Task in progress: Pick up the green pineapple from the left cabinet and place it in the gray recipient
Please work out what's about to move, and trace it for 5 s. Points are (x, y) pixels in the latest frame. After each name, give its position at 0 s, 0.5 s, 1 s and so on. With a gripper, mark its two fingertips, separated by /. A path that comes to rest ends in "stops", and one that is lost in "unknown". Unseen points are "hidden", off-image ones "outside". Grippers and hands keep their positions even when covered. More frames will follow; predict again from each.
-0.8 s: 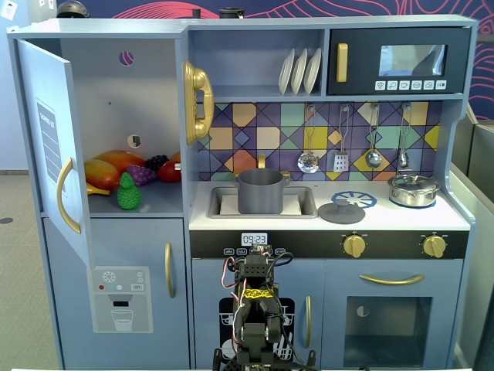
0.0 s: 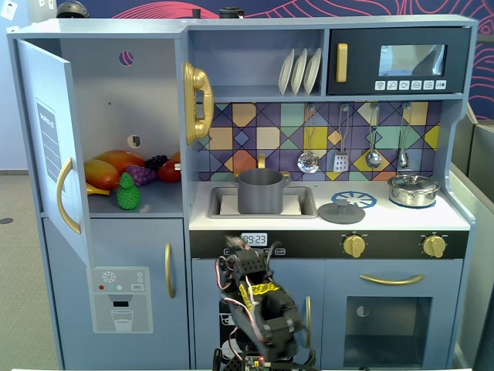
green toy pineapple: (128, 192) (128, 192) (128, 192) (128, 192) (128, 192) (128, 192) (132, 186) (151, 172) (179, 155) (238, 138) (259, 154)
black robot gripper: (226, 237)/(234, 237) (146, 222)/(173, 213) (127, 211)/(162, 199) (122, 207)/(156, 194) (116, 202)/(150, 190) (110, 199)/(144, 188) (112, 194)/(140, 187) (132, 177)/(161, 171) (163, 158)/(190, 155) (226, 141)/(250, 143) (247, 152)/(270, 155)

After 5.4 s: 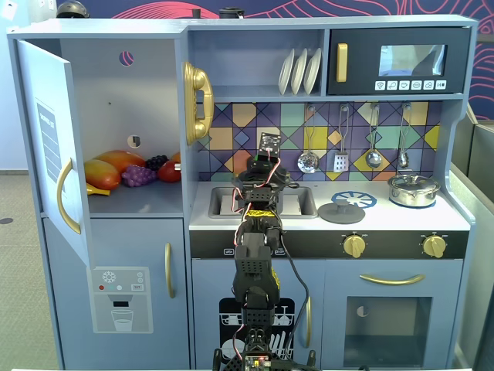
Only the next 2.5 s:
green toy pineapple: (262, 162) hidden hidden (258, 189) stops
black robot gripper: (249, 158)/(274, 162) (244, 162)/(278, 165) (247, 180)/(267, 181) (250, 217)/(260, 217) (253, 254)/(259, 254) (255, 248)/(261, 248)

